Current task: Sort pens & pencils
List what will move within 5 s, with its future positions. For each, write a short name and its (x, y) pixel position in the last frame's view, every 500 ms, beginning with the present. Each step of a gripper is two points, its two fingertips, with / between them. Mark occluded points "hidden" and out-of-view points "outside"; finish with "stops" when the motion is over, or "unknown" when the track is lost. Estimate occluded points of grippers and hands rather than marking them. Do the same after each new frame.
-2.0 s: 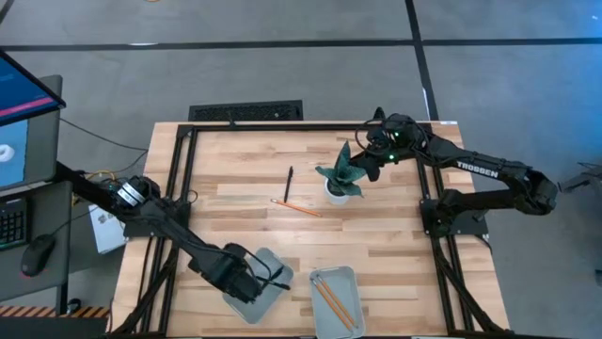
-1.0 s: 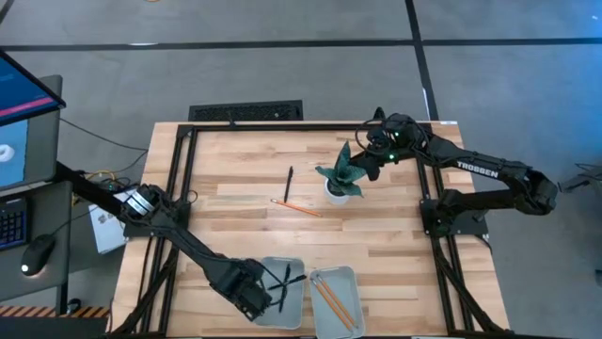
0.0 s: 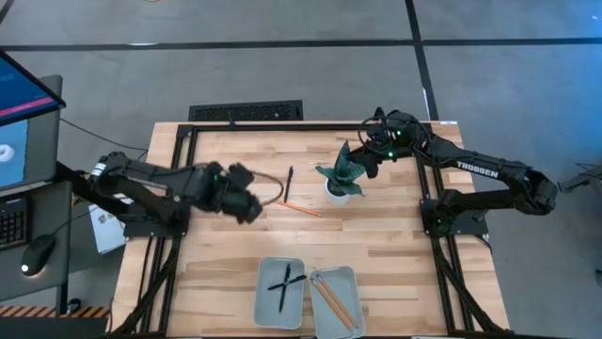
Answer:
robot's left gripper: (242, 184)/(248, 190) (255, 150)/(264, 160) (260, 123)/(269, 133) (273, 140)/(282, 148) (280, 156)/(290, 161) (284, 164)/(295, 169) (284, 172)/(295, 177) (283, 175)/(294, 180) (283, 178)/(293, 183) (284, 179)/(289, 182) (286, 180)/(288, 181)
robot's right gripper: (345, 158)/(346, 155) (347, 152)/(349, 148) (354, 138)/(356, 136) (360, 132)/(362, 129) (359, 134)/(362, 131) stops

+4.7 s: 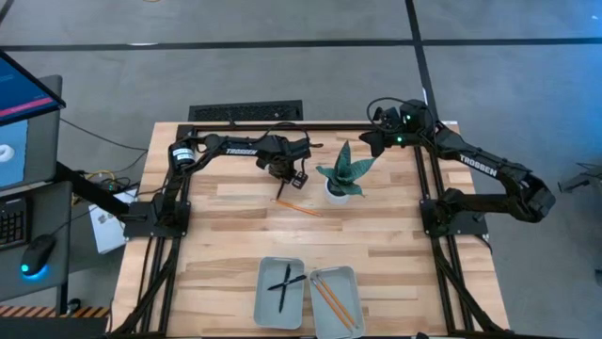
black pen: (283, 184) (282, 184) (281, 182) (279, 179) (276, 173) (268, 158) (263, 162) (261, 177) hidden (279, 271) (278, 284)
robot's left gripper: (286, 180)/(288, 181) (286, 180)/(288, 181) (286, 180)/(288, 181) (287, 178)/(288, 179) (279, 169)/(280, 171) (272, 151)/(274, 152) (270, 149)/(271, 150) (275, 184)/(277, 186) (283, 221)/(284, 223) (288, 258)/(289, 260) (292, 278)/(292, 280)
robot's right gripper: (359, 137)/(361, 135) (359, 137)/(361, 135) (359, 137)/(361, 135) (359, 137)/(361, 135) (360, 140)/(362, 138) (360, 140)/(362, 138) (359, 141)/(361, 139) (354, 148)/(356, 145) (350, 155)/(352, 152) (355, 153)/(357, 151) (355, 158)/(357, 155)

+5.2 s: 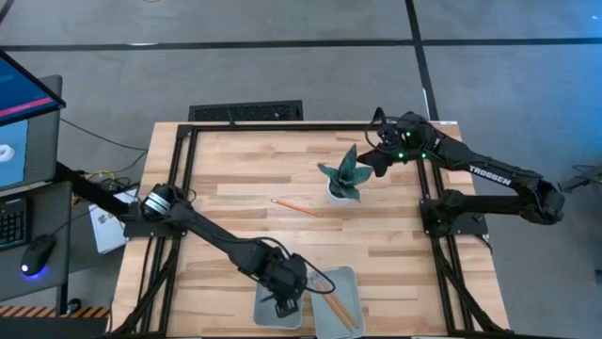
black pen: (277, 293) (281, 292) (282, 292) (284, 292) (283, 289) (283, 286) (282, 283) stops
robot's left gripper: (289, 288)/(290, 290) (292, 287)/(292, 289) (294, 279)/(295, 280) (292, 283)/(293, 284) (292, 284)/(293, 285) (290, 282)/(292, 284) (291, 280)/(294, 282) (291, 276)/(295, 279) (284, 257)/(288, 260) (264, 213)/(268, 217) (247, 168)/(251, 172)
robot's right gripper: (356, 160)/(358, 158) (357, 162)/(359, 160) (358, 163)/(360, 161) (358, 163)/(360, 161) (358, 163)/(360, 161) (358, 163)/(360, 161) (358, 163)/(360, 161) (358, 163)/(360, 161) (358, 163)/(360, 161) (356, 160)/(358, 157) (355, 132)/(356, 129)

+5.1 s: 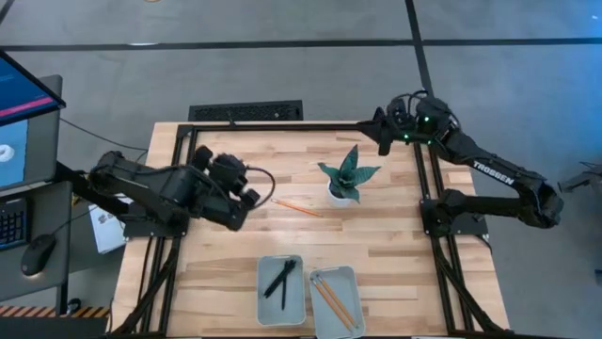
robot's left gripper: (243, 161)/(247, 165) (229, 140)/(234, 144) (224, 145)/(229, 149) (247, 147)/(250, 151) (249, 149)/(252, 153) (247, 146)/(250, 150) (245, 147)/(247, 150) stops
robot's right gripper: (355, 127)/(357, 124) (362, 112)/(362, 107) (345, 122)/(344, 116) (325, 142)/(325, 136) (305, 156)/(305, 150) (294, 181)/(294, 175) (288, 192)/(288, 186) (289, 202)/(288, 196) (286, 203)/(285, 198) (282, 204)/(282, 199) (282, 207)/(283, 196)

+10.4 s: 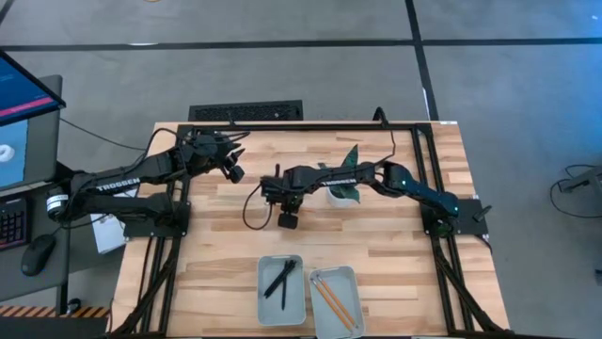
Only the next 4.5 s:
orange pencil: (289, 208) (290, 196) (290, 185) (297, 194) (307, 218) (315, 249) (324, 276) (331, 292) (334, 297) (335, 298)
robot's left gripper: (241, 144)/(244, 148) (237, 146)/(240, 150) (233, 151)/(236, 154) (231, 150)/(235, 153) (232, 162)/(235, 165) stops
robot's right gripper: (288, 208)/(289, 205) (288, 197)/(289, 195) (287, 184)/(288, 182) (295, 192)/(296, 189) (308, 218)/(310, 216) (314, 252)/(317, 249) (323, 276)/(326, 274) (332, 292)/(335, 290) (334, 293)/(337, 291) (332, 305)/(334, 302)

